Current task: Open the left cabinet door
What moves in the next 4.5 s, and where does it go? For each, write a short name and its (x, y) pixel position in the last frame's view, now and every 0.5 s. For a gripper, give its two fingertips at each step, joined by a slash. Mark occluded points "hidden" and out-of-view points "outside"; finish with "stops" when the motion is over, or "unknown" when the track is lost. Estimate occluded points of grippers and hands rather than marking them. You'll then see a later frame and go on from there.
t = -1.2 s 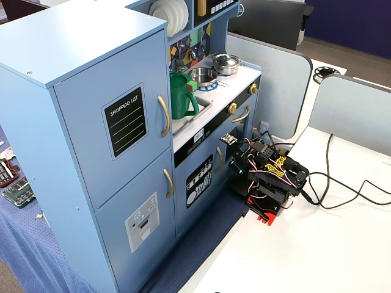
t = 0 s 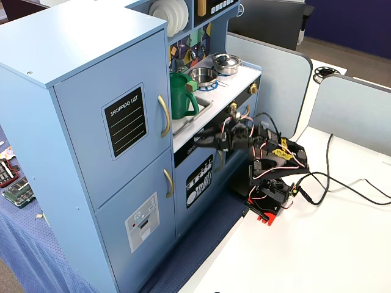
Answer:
blue cabinet door with shopping list: (120, 116) (120, 116) (120, 116) (123, 119) (132, 128) (133, 128) (134, 129) (137, 133) (141, 137) (145, 141)
black robot gripper: (195, 136)/(193, 144) (183, 117)/(181, 127) (169, 119)/(168, 130) (167, 125)/(169, 139) (184, 133)/(189, 148) (184, 129)/(187, 142) (183, 125)/(184, 137) (190, 135)/(191, 145) (198, 149)/(199, 157) (206, 162)/(207, 169)

